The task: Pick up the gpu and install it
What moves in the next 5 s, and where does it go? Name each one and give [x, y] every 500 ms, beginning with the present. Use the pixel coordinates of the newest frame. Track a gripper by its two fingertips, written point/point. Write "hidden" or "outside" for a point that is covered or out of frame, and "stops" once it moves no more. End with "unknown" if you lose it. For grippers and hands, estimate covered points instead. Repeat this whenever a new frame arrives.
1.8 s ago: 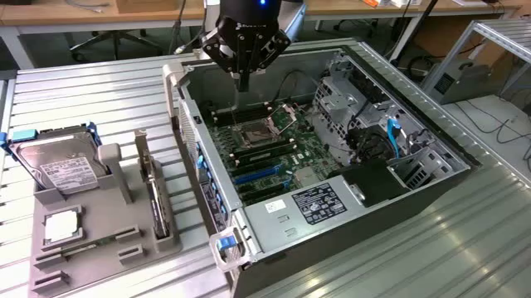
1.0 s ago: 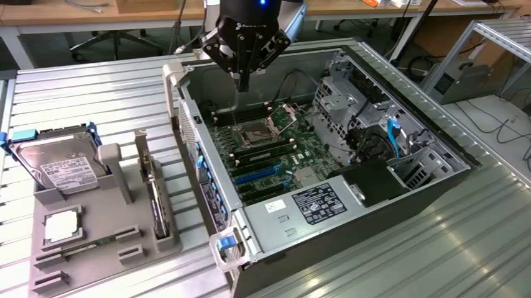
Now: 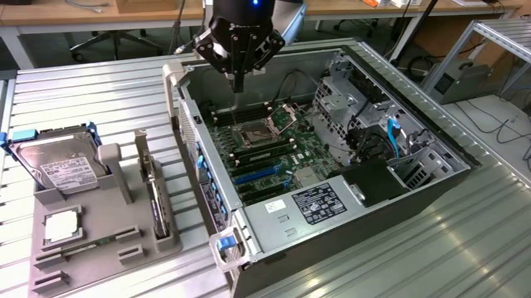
black two-finger gripper: [236, 91]/[241, 91] [232, 92]/[237, 92] [229, 93]/[234, 93] [225, 93]/[230, 93] [220, 94]/[225, 94] [216, 95]/[221, 95] [210, 96]/[216, 96] [203, 97]/[209, 97] [196, 98]/[201, 98] [186, 100]/[192, 100] [176, 102]/[182, 101]

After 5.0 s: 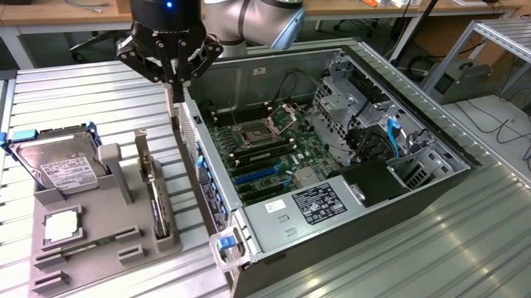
black two-finger gripper: [176, 102]/[182, 101] [164, 104]/[171, 103] [155, 106]/[161, 105] [147, 107]/[154, 106] [139, 108]/[146, 108] [138, 109]/[145, 108] [137, 110]/[144, 109] [136, 110]/[144, 109] [135, 111]/[143, 110] [136, 113]/[143, 113] [137, 117]/[144, 116]

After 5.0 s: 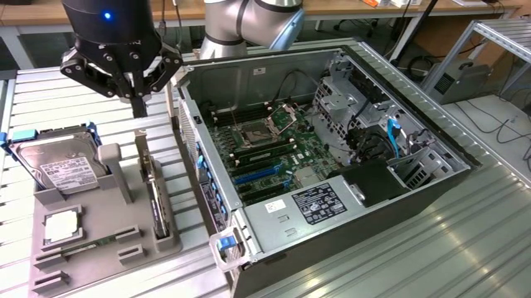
black two-finger gripper: [137, 117]/[144, 116] [137, 121]/[145, 121] [138, 126]/[145, 125] [139, 130]/[146, 129] [139, 134]/[147, 133] [140, 138]/[147, 137] [140, 142]/[149, 142] [141, 145]/[149, 144] [141, 148]/[149, 147] [141, 151]/[149, 150] [142, 153]/[150, 151]

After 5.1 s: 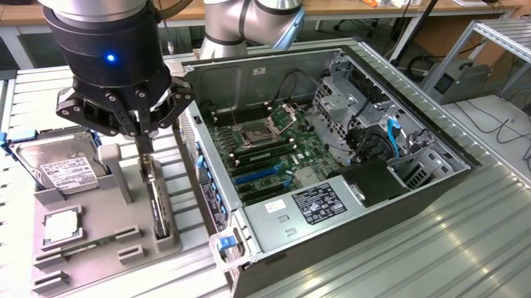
black two-finger gripper: [142, 153]/[150, 151] [139, 154]/[148, 153] [138, 154]/[146, 153] [138, 154]/[146, 153] [135, 155]/[149, 153] [130, 156]/[154, 151] [131, 157]/[155, 153] [131, 159]/[156, 155] [131, 160]/[157, 156] [132, 164]/[158, 160] [134, 168]/[159, 164]

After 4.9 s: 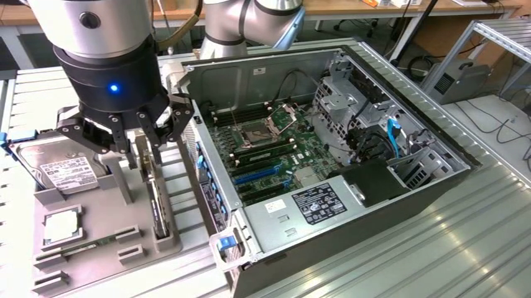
black two-finger gripper: [134, 167]/[158, 163] [135, 171]/[159, 167] [136, 175]/[160, 170] [131, 175]/[164, 168] [132, 178]/[166, 171] [133, 182]/[167, 175] [135, 188]/[168, 180] [136, 191]/[168, 183] [137, 195]/[169, 187] [139, 198]/[170, 190] [140, 200]/[171, 193]

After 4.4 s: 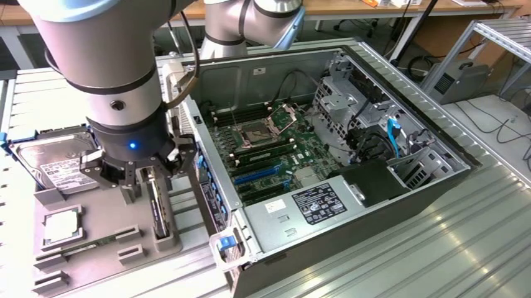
black two-finger gripper: [139, 197]/[170, 190] [140, 200]/[171, 192] [141, 202]/[171, 195] [142, 205]/[171, 197] [142, 206]/[171, 199] [142, 206]/[171, 199] [142, 207]/[170, 200] [141, 207]/[169, 200] stops

